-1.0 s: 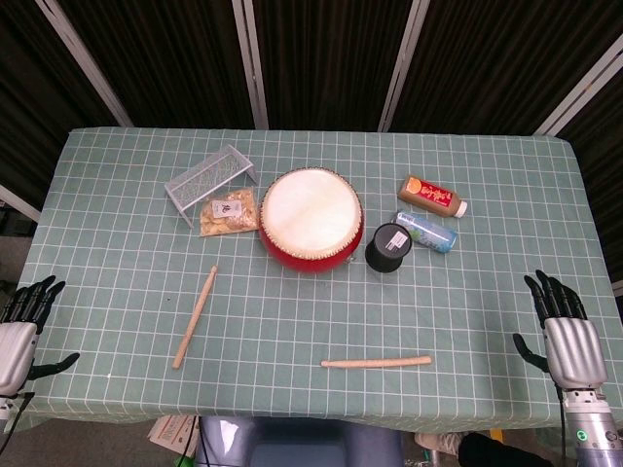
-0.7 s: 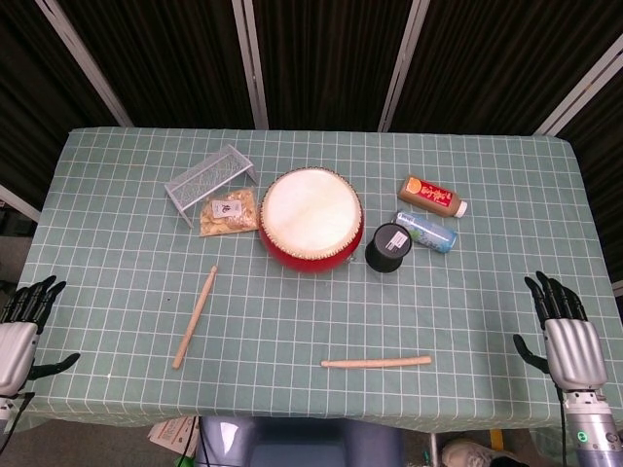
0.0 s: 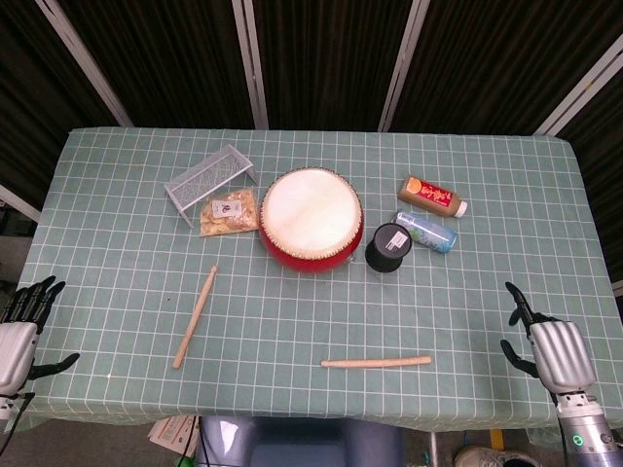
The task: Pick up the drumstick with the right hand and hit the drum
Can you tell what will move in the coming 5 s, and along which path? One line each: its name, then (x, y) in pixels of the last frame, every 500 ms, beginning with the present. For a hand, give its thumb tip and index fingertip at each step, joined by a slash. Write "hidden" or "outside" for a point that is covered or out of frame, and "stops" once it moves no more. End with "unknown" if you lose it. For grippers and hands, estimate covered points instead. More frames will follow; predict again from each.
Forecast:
wooden drumstick: (376, 363) (376, 363) (376, 363) (376, 363) (376, 363) (377, 365) (380, 353) (403, 302) (406, 254) (387, 225) (382, 197)
right robot hand: (502, 341)/(506, 283) (456, 361)/(442, 326) (423, 374)/(410, 348) (410, 371)/(400, 351) (404, 370)/(397, 353) (401, 369)/(398, 358) (406, 357)/(403, 346) (428, 316)/(429, 305) (433, 270)/(435, 259) (416, 240)/(416, 228) (406, 215)/(408, 203)

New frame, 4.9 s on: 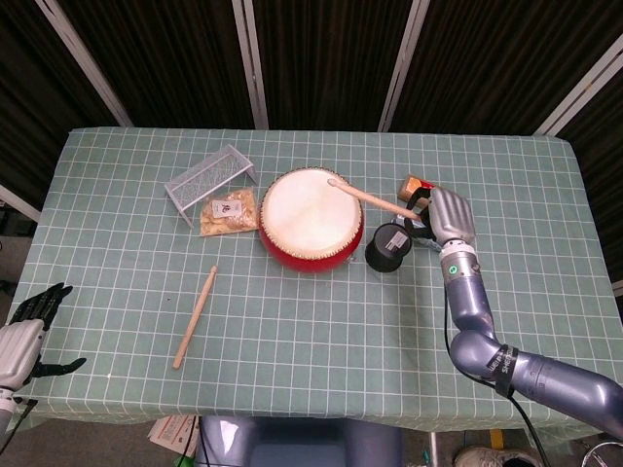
wooden drumstick: (382, 203) (382, 172) (361, 198) (356, 186) (380, 165) (375, 198) (370, 213) (401, 233) (442, 284) (420, 305) (416, 309)
right robot hand: (406, 221)/(408, 208) (405, 193)/(408, 181) (388, 211)/(387, 196) (384, 199)/(384, 186) (400, 188)/(404, 177) (397, 215)/(397, 198) (396, 223)/(395, 205) (430, 240)/(431, 225) (468, 295)/(469, 284) (445, 313)/(446, 302) (449, 320)/(446, 289)

